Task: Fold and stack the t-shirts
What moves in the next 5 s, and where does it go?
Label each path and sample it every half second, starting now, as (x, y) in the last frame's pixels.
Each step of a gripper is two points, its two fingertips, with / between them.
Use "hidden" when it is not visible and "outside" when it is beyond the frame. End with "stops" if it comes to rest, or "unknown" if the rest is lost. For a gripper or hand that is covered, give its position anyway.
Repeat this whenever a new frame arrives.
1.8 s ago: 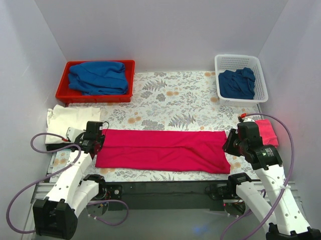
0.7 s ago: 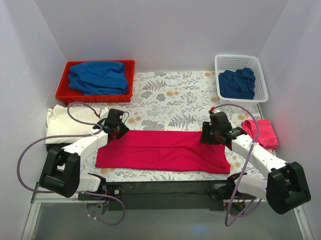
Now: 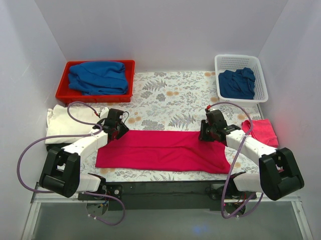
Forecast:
crimson t-shirt: (163, 151) (163, 151) (163, 151) (163, 151) (163, 151) (163, 152) (163, 152) (161, 146) (157, 129) (156, 119) (156, 118)
robot's left gripper: (122, 133)/(126, 130) (122, 133)/(126, 130) (122, 133)/(126, 130) (122, 133)/(126, 130) (122, 134)/(125, 131) (121, 134)/(125, 131) (122, 135)/(125, 132) (123, 133)/(126, 130) (125, 130)/(129, 128) (129, 130)/(133, 127) (125, 126)/(130, 124)
robot's right gripper: (199, 138)/(202, 138) (199, 135)/(201, 136) (198, 141)/(200, 142) (194, 143)/(194, 143) (191, 163)/(191, 163) (188, 160)/(192, 159) (203, 152)/(208, 153) (202, 139)/(206, 140) (187, 102)/(192, 103) (193, 84)/(198, 84) (167, 101)/(171, 99)

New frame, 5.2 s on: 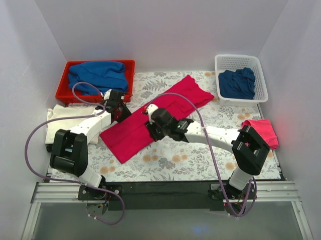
crimson t-shirt: (156, 119) (156, 119) (158, 123) (163, 130) (164, 131) (166, 131) (162, 128) (155, 118) stops
robot's left gripper: (125, 118)/(129, 115) (114, 117)/(117, 113) (111, 117)/(115, 113) (125, 110)/(128, 107) (172, 109)/(177, 108) (177, 105)/(183, 104) (159, 97)/(164, 94) (152, 93)/(159, 90) (131, 106)/(140, 101) (131, 138)/(139, 134) (129, 148)/(135, 144)
robot's right gripper: (150, 135)/(154, 132) (131, 152)/(134, 148) (132, 155)/(135, 151) (158, 177)/(161, 174) (177, 160)/(182, 158) (187, 156)/(192, 155) (188, 158)/(194, 157) (186, 160)/(192, 159) (174, 151)/(180, 150) (169, 159)/(174, 158) (168, 161)/(172, 160)

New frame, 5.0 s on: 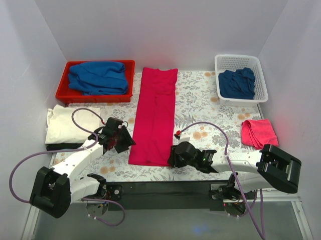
crimson t-shirt: (155, 118) (155, 118) (155, 118) (158, 120) (161, 127) (160, 122) (160, 114) (160, 108) (159, 106) stops
robot's left gripper: (129, 148)/(135, 144) (127, 157)/(131, 154) (130, 159)/(131, 159) (136, 161)/(137, 161) (143, 171)/(144, 171) (141, 157)/(142, 157) (145, 135)/(146, 134) (142, 116)/(143, 116) (140, 105)/(141, 105) (137, 92)/(146, 86) (133, 119)/(143, 114)
robot's right gripper: (168, 161)/(172, 160) (168, 161)/(172, 160) (170, 161)/(170, 161) (177, 161)/(177, 161) (185, 169)/(185, 169) (181, 156)/(181, 156) (183, 133)/(183, 133) (178, 114)/(178, 114) (175, 104)/(175, 104) (177, 89)/(182, 88) (181, 118)/(186, 117)

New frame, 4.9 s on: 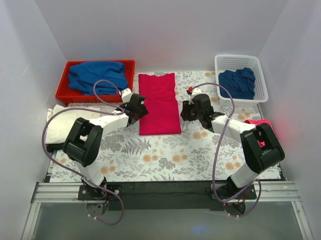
crimson t-shirt: (159, 106) (159, 106) (159, 106) (159, 106) (160, 111) (161, 125) (161, 128) (160, 128) (159, 123) (159, 119) (159, 118)
robot's left gripper: (134, 116)/(143, 111) (138, 125)/(148, 120) (138, 131)/(147, 126) (142, 132)/(143, 131) (141, 137)/(141, 136) (144, 153)/(144, 153) (144, 153)/(145, 152) (138, 152)/(139, 152) (135, 140)/(136, 140) (137, 120)/(138, 119) (140, 109)/(140, 108)
robot's right gripper: (181, 114)/(186, 113) (178, 131)/(183, 129) (177, 131)/(181, 130) (178, 131)/(178, 131) (181, 137)/(181, 137) (184, 150)/(184, 150) (186, 153)/(186, 153) (185, 147)/(185, 147) (182, 131)/(182, 131) (182, 118)/(182, 118) (179, 105)/(179, 105)

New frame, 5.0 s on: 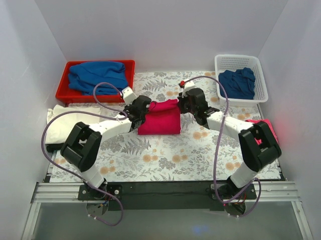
crimson t-shirt: (159, 118) (157, 114) (157, 114) (157, 114) (157, 114) (158, 114) (150, 115) (130, 117) (105, 116) (85, 118) (76, 120)
robot's left gripper: (139, 108)/(140, 107) (134, 102)/(142, 97) (134, 102)/(145, 97) (132, 116)/(141, 111) (140, 117)/(147, 112) (144, 117)/(145, 116) (134, 117)/(135, 117) (114, 117)/(116, 116) (92, 107)/(93, 107) (62, 114)/(64, 114) (50, 119)/(51, 118)
robot's right gripper: (178, 104)/(178, 104) (175, 98)/(179, 97) (183, 94)/(190, 93) (186, 106)/(192, 105) (187, 108)/(192, 108) (186, 108)/(192, 108) (187, 110)/(192, 109) (185, 111)/(190, 111) (183, 114)/(188, 113) (183, 115)/(187, 114) (182, 116)/(187, 116)

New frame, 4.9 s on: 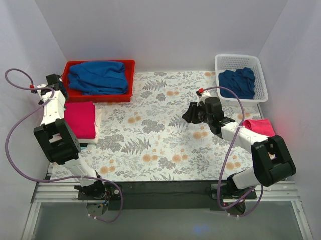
crimson t-shirt: (76, 121) (70, 120) (68, 120) (67, 120) (67, 120) (66, 120) (69, 119) stops
robot's left gripper: (53, 121)/(54, 120) (52, 113)/(53, 112) (51, 123)/(62, 110) (56, 111)/(68, 97) (70, 118)/(82, 106) (79, 125)/(90, 114) (91, 129)/(103, 118) (84, 114)/(97, 101) (92, 125)/(104, 112) (97, 129)/(108, 117) (96, 129)/(107, 117)
robot's right gripper: (182, 116)/(187, 116) (182, 117)/(187, 117) (182, 118)/(186, 117) (181, 119)/(185, 118) (180, 119)/(184, 118) (180, 119)/(184, 118) (181, 119)/(185, 119) (181, 120)/(185, 120) (183, 121)/(187, 121) stops

